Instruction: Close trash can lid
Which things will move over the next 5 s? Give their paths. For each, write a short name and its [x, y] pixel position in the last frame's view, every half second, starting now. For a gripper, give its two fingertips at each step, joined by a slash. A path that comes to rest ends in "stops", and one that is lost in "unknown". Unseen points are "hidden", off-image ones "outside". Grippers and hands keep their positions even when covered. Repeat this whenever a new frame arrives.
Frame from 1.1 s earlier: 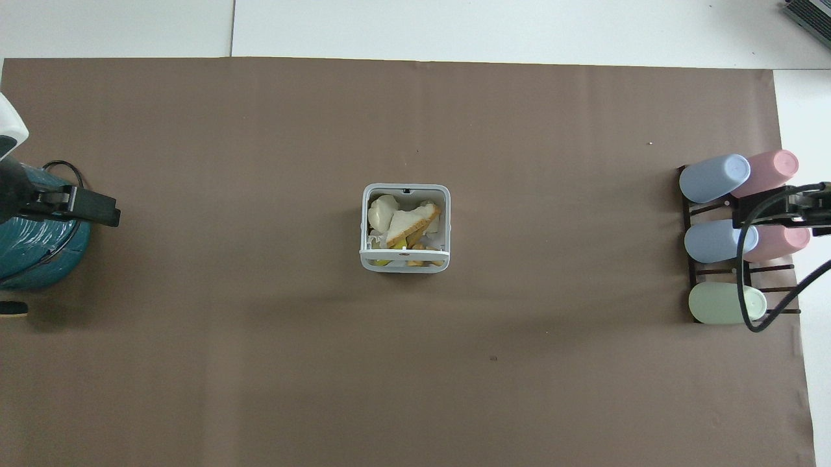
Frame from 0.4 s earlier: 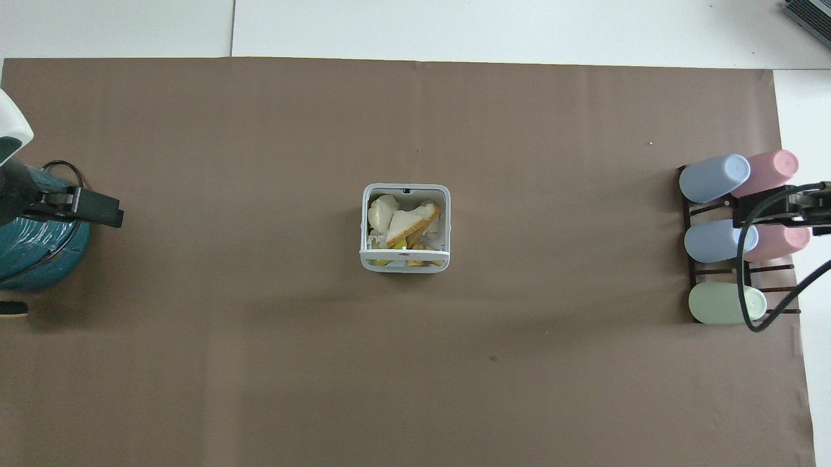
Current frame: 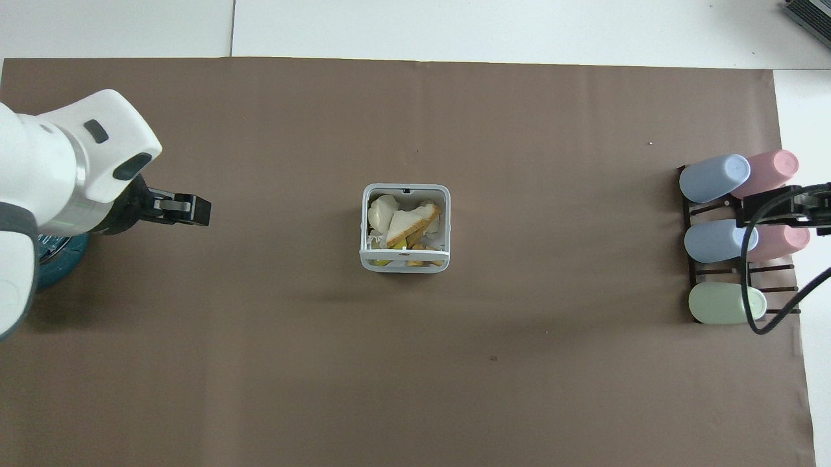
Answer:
white trash can lid: [405, 258] [405, 258] [405, 258] [405, 252] [405, 237] [405, 230] stops
robot's left gripper: [212, 218]/[167, 213] [277, 250]/[276, 250] [367, 269]/[367, 269] [399, 251]/[399, 251] [406, 223]/[405, 223] [409, 205]/[408, 205] [415, 193]/[415, 193] [406, 188]/[406, 188] [352, 202]/[344, 199] [265, 203]/[221, 195] [175, 207]/[110, 199]

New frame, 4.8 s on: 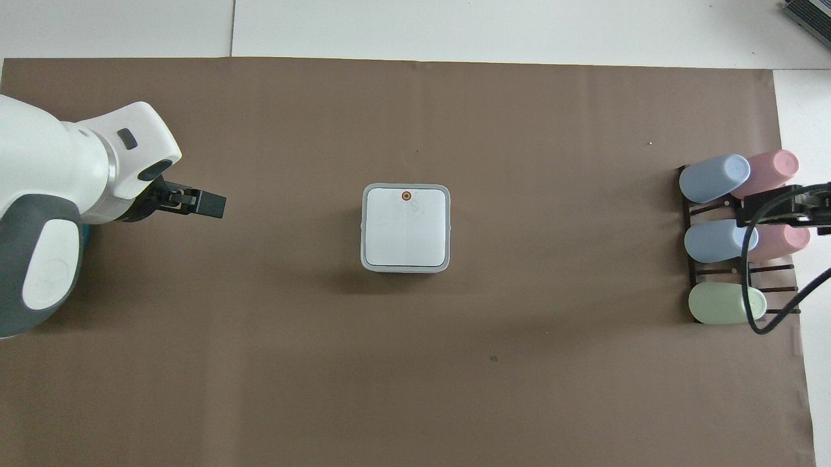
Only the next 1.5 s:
robot's left gripper: [211, 205]/[149, 195] [113, 201]/[40, 196] [65, 201]/outside [73, 206]/outside

